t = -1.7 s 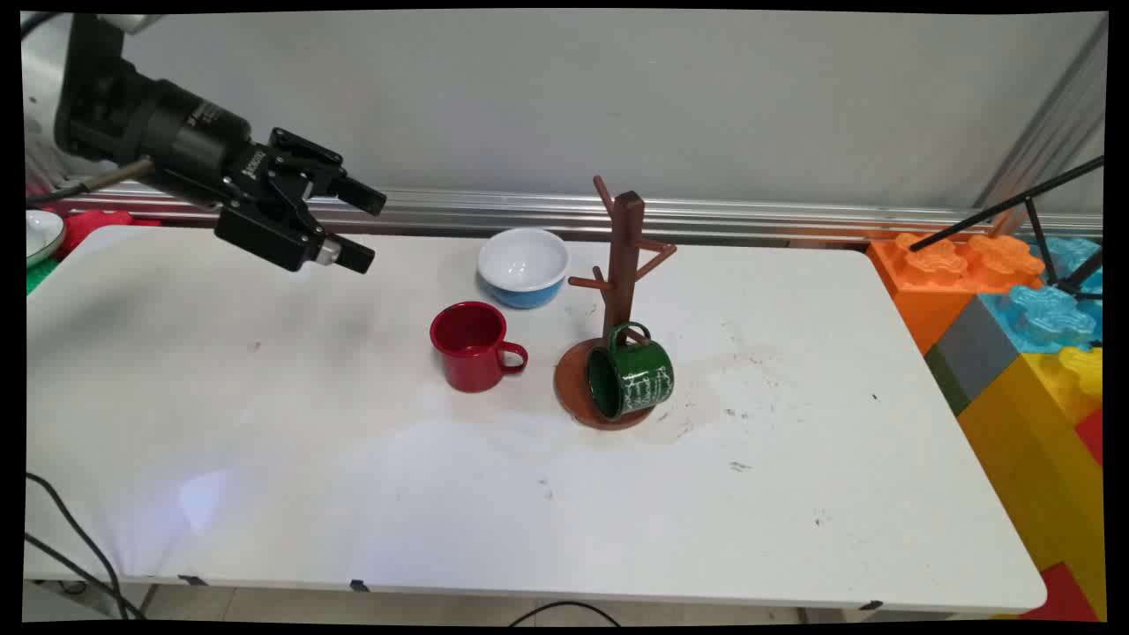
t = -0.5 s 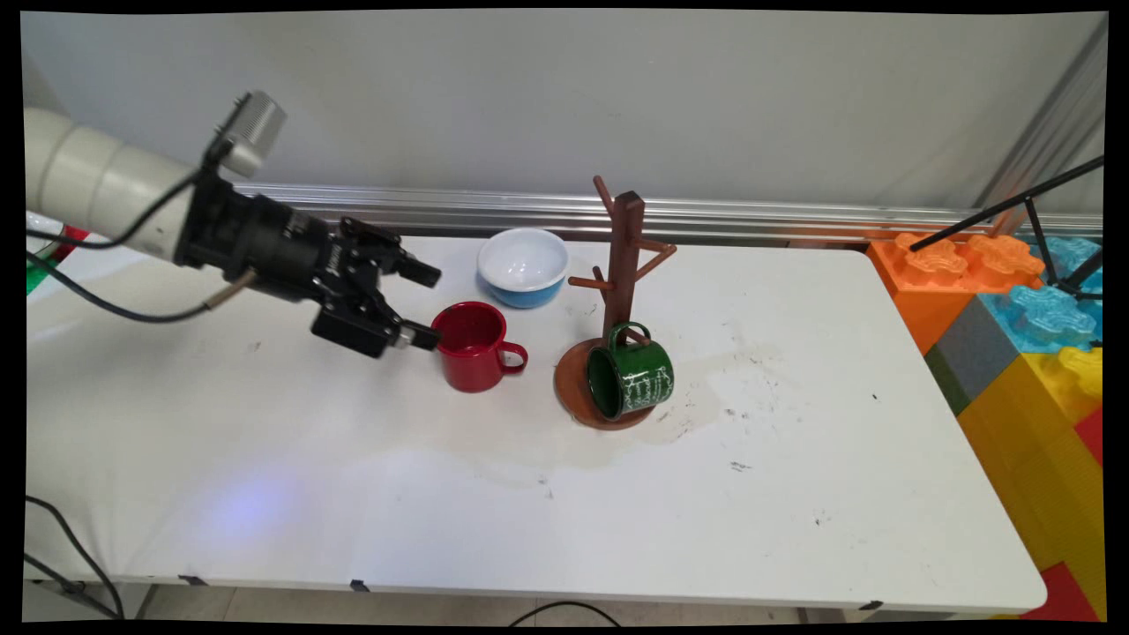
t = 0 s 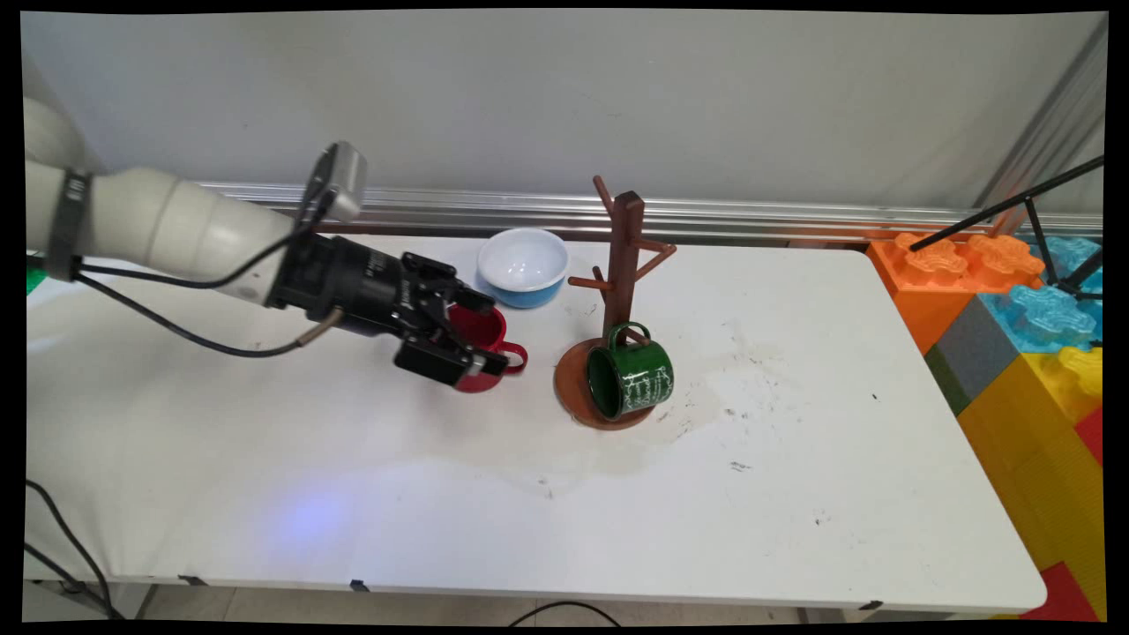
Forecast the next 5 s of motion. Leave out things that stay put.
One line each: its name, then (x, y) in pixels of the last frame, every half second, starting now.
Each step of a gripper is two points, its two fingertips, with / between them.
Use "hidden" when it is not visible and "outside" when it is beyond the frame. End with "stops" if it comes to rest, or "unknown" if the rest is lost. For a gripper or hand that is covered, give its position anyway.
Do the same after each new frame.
black two-finger gripper: (490, 307)/(505, 367) (527, 320)/(548, 376) (548, 327)/(572, 381) (560, 331)/(586, 384) (569, 341)/(600, 393) (576, 354)/(613, 403) (591, 370)/(626, 413) (618, 378)/(655, 420) (633, 377)/(673, 420) (643, 384)/(686, 427) (649, 388)/(689, 429)

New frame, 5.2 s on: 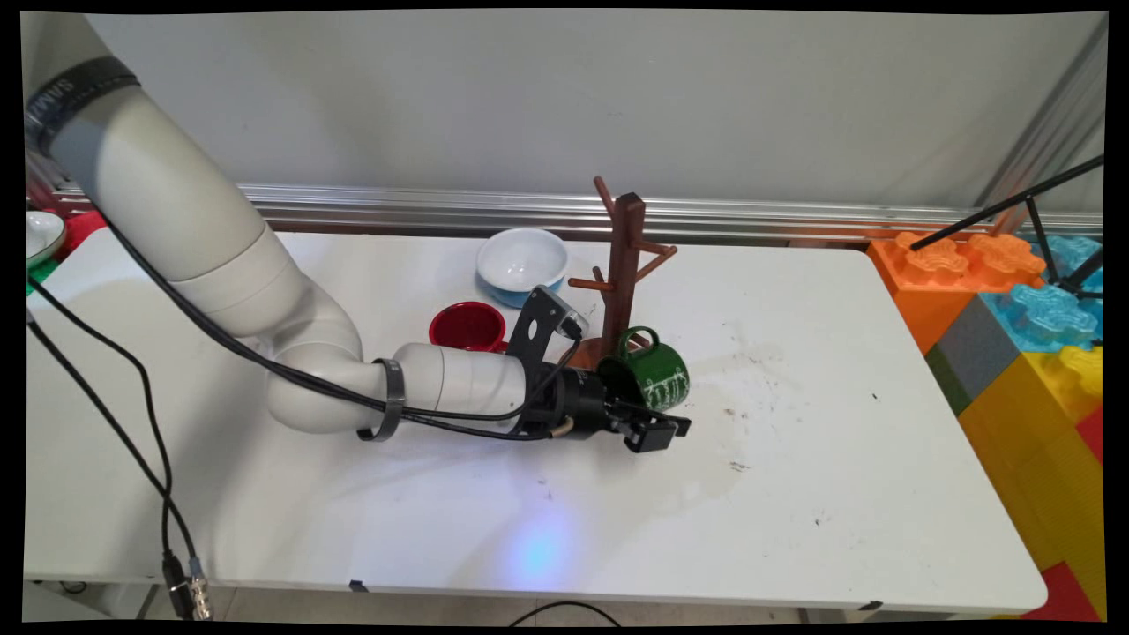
green mug with white lettering: (646, 376) (651, 374) (656, 380) (662, 387) (662, 391) (637, 383) (594, 369) (545, 354) (496, 339) (440, 323) (401, 323)
black two-finger gripper: (651, 388)/(688, 429) (666, 395)/(681, 412) (672, 401)/(685, 416) (678, 408)/(689, 421) (675, 413)/(686, 426) (648, 410)/(656, 423) (602, 400)/(607, 415) (551, 389)/(551, 405) (499, 379)/(495, 394) (440, 360)/(432, 375) (400, 355)/(390, 369)

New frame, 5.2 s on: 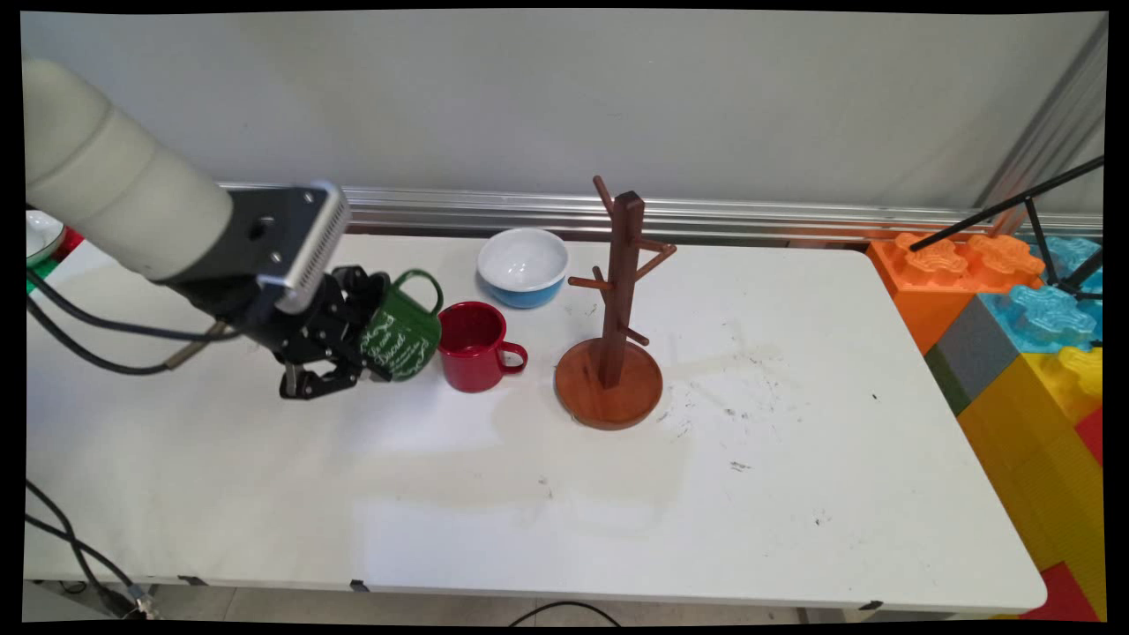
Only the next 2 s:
green mug with white lettering: (399, 332) (411, 364) (434, 399) (450, 409) (464, 418)
black two-finger gripper: (397, 363)/(386, 376) (405, 395)/(395, 408) (427, 427)/(416, 437) (443, 435)/(432, 446) (457, 443)/(446, 453)

